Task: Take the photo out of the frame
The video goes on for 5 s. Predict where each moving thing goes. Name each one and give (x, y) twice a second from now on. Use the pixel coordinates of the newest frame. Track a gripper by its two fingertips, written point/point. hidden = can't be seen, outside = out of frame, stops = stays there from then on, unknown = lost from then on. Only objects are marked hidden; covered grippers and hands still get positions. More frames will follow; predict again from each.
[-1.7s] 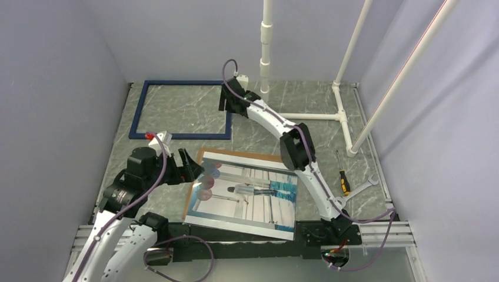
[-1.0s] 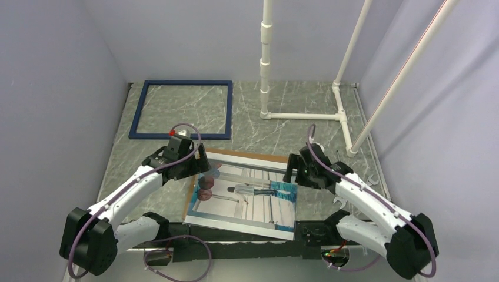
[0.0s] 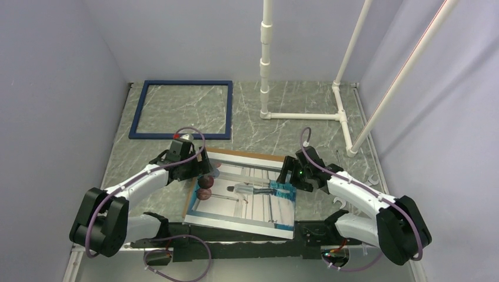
printed photo with white border: (243, 192) (247, 187) (248, 184) stops
brown backing board: (242, 189) (246, 184) (247, 180) stops
clear glazing sheet: (242, 190) (245, 185) (246, 181) stops
robot's left gripper: (193, 176)/(212, 170) (196, 172)/(215, 166) (197, 172)/(215, 165) (186, 178)/(206, 170) (230, 170)/(247, 172) (249, 176)/(265, 181) (251, 174)/(268, 178) (251, 174)/(267, 179) (251, 174)/(267, 179) (251, 174)/(267, 179) (244, 177)/(262, 181)
robot's right gripper: (278, 181)/(296, 186) (278, 175)/(296, 180) (277, 168)/(296, 171) (288, 164)/(310, 167) (291, 189)/(307, 197) (293, 206)/(307, 214) (292, 206)/(303, 212) (291, 205)/(302, 211) (291, 202)/(301, 207) (288, 199)/(302, 207) (292, 207)/(303, 212)

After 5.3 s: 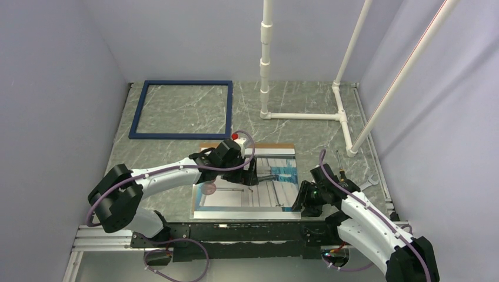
printed photo with white border: (248, 182) (246, 181) (244, 181) (242, 181) (238, 180) stops
clear glazing sheet: (246, 180) (244, 178) (242, 178) (240, 178) (236, 177) stops
robot's left gripper: (239, 178)/(258, 182) (235, 181)/(254, 185) (235, 180)/(254, 184) (235, 181)/(254, 184) (240, 179)/(258, 184) (262, 192)/(274, 211) (270, 194)/(278, 212) (268, 196)/(273, 204) (261, 191)/(269, 204) (235, 185)/(247, 191) (234, 189)/(244, 193)
robot's right gripper: (292, 209)/(301, 214) (291, 208)/(298, 212) (288, 209)/(299, 215) (286, 212)/(293, 216) (287, 211)/(290, 212) (287, 207)/(287, 207) (286, 204)/(287, 205) (286, 204)/(287, 205) (287, 212)/(292, 215) (282, 212)/(287, 216) (281, 205)/(286, 209)

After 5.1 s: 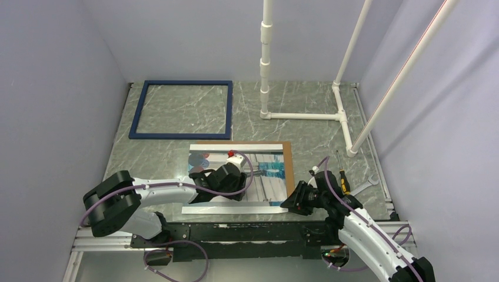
printed photo with white border: (235, 178) (235, 178) (235, 178) (238, 179) (240, 179) (243, 177) (247, 177) (249, 176) (250, 175) (251, 175) (254, 175)
robot's left gripper: (234, 189)/(245, 193) (234, 189)/(245, 193) (222, 181)/(240, 185) (172, 180)/(191, 167) (171, 179)/(187, 164) (184, 169)/(199, 157) (189, 166)/(204, 154) (191, 163)/(207, 152) stops
robot's right gripper: (281, 205)/(286, 209) (281, 202)/(284, 203) (283, 200)/(283, 200) (286, 203)/(286, 203) (286, 200)/(287, 200) (291, 193)/(291, 193) (293, 193)/(293, 193) (294, 194)/(294, 194) (293, 193)/(295, 193) (293, 191)/(296, 192) (297, 191)/(297, 191)

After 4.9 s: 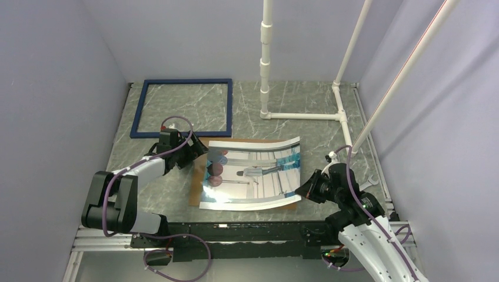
printed photo with white border: (251, 175) (276, 169) (300, 159) (292, 142) (237, 149) (221, 139) (233, 168) (235, 171) (237, 174) stops
robot's left gripper: (193, 160)/(208, 150) (195, 160)/(210, 150) (194, 160)/(210, 150) (179, 152)/(197, 142) (165, 149)/(185, 139) (162, 152)/(183, 142) (173, 162)/(192, 152) (183, 167)/(200, 157) (186, 166)/(204, 156) (190, 160)/(208, 151) (193, 158)/(210, 149)
robot's right gripper: (296, 191)/(296, 191) (306, 182)/(307, 182) (322, 156)/(322, 156) (298, 119)/(298, 119) (228, 128)/(228, 128) (245, 120)/(245, 120) (274, 167)/(274, 167) (281, 177)/(281, 177) (286, 186)/(287, 186) (284, 193)/(297, 198) (284, 183)/(302, 189)

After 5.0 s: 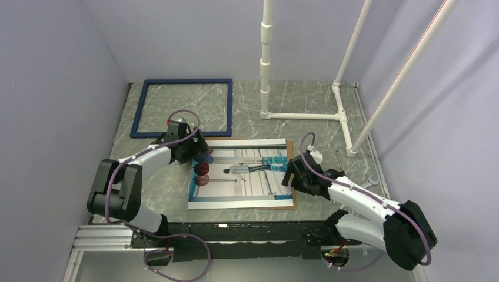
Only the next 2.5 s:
robot's left gripper: (193, 158)/(210, 149) (196, 157)/(214, 148) (183, 152)/(203, 143) (162, 133)/(184, 129) (150, 142)/(171, 144) (139, 138)/(160, 140)
robot's right gripper: (284, 181)/(302, 188) (277, 174)/(294, 177) (286, 162)/(306, 167) (303, 143)/(327, 148) (338, 144)/(362, 147) (342, 144)/(366, 147)

